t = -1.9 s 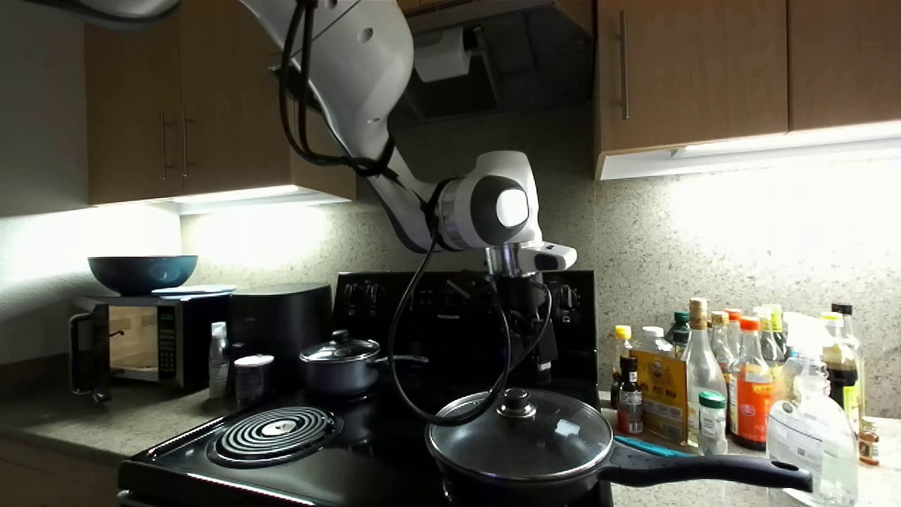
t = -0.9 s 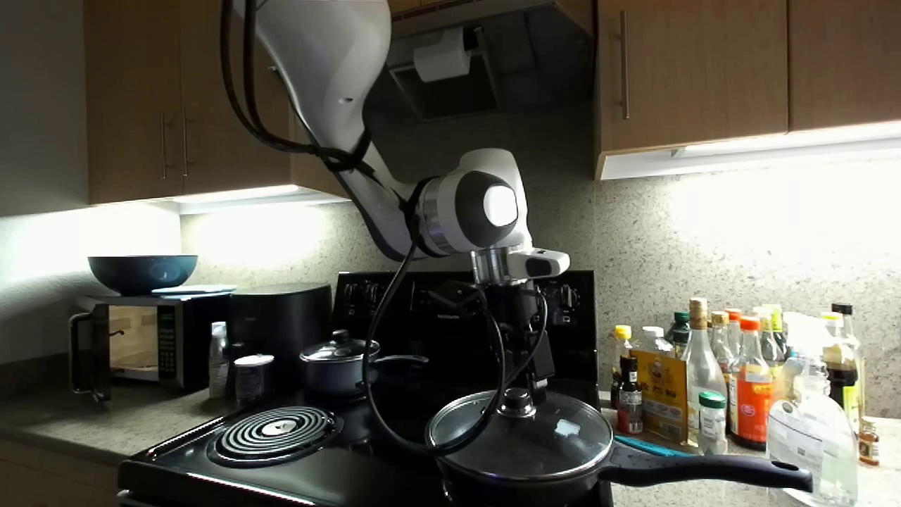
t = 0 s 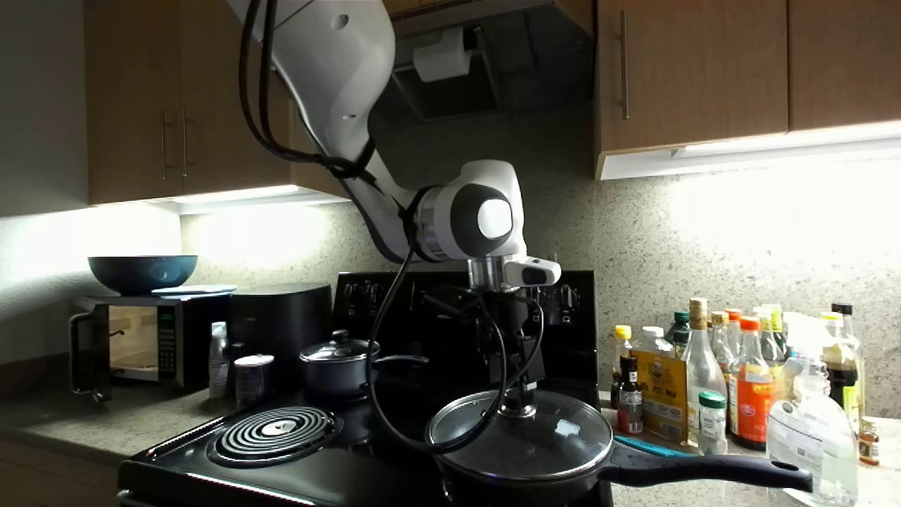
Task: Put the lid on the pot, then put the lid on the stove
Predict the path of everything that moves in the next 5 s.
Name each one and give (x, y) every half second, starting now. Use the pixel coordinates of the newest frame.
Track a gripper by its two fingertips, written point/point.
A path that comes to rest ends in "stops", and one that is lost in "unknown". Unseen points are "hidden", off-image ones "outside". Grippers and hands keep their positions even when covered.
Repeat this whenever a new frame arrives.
large glass lid with knob: (520, 435) (520, 435) (520, 435) (519, 435) (519, 434) (518, 434) (518, 433) (518, 431) (516, 426) (504, 414) (473, 419)
black robot gripper: (497, 399)/(531, 406) (502, 395)/(536, 400) (507, 396)/(536, 401) (512, 399)/(535, 403) (512, 400)/(530, 404) (512, 401)/(527, 405) (511, 401)/(526, 406) (510, 399)/(525, 403) (507, 394)/(522, 398) (492, 381)/(508, 386) (462, 387)/(477, 391)

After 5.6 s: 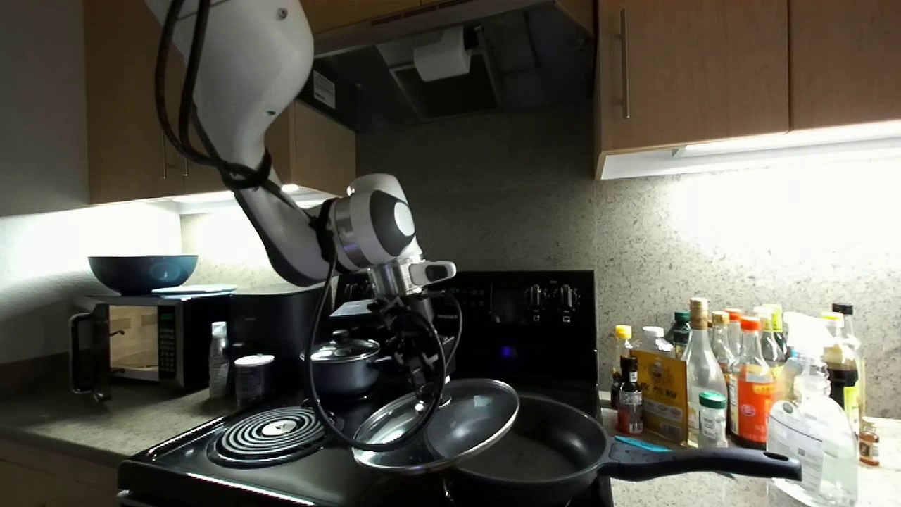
large glass lid with knob: (436, 425) (416, 429) (380, 425) (353, 424) (346, 425) (333, 425) (331, 422) (328, 433) (342, 434) (357, 435) (369, 437)
black robot gripper: (425, 394)/(439, 397) (406, 401)/(420, 404) (369, 401)/(384, 404) (341, 402)/(357, 405) (335, 403)/(351, 406) (325, 404)/(340, 407) (322, 401)/(338, 404) (321, 409)/(338, 413) (336, 411)/(353, 415) (352, 411)/(368, 416) (366, 413)/(382, 417)

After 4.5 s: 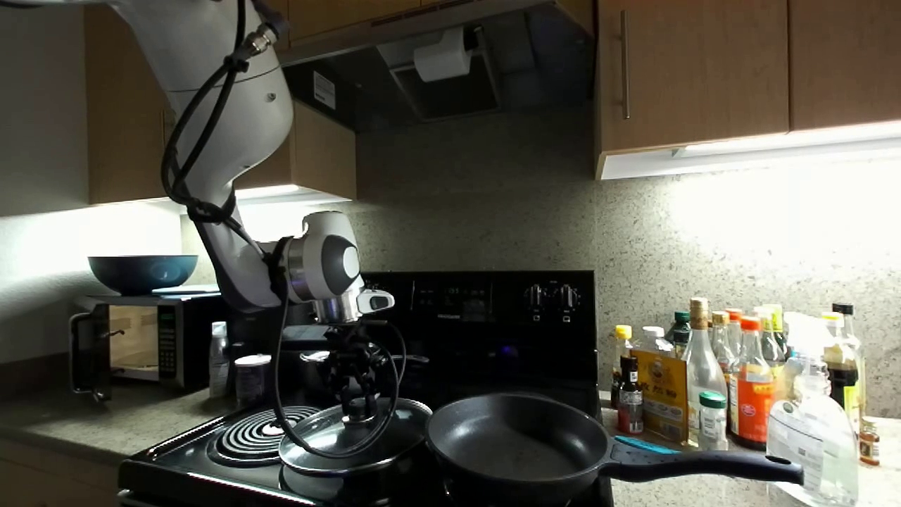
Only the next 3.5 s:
large glass lid with knob: (356, 435) (368, 437) (379, 438) (389, 439) stops
black robot gripper: (351, 411)/(367, 415) (365, 413)/(382, 417) (379, 414)/(396, 418) (389, 414)/(409, 419) (386, 410)/(419, 415) (378, 393)/(418, 391) (361, 361)/(400, 348) (342, 332)/(379, 318)

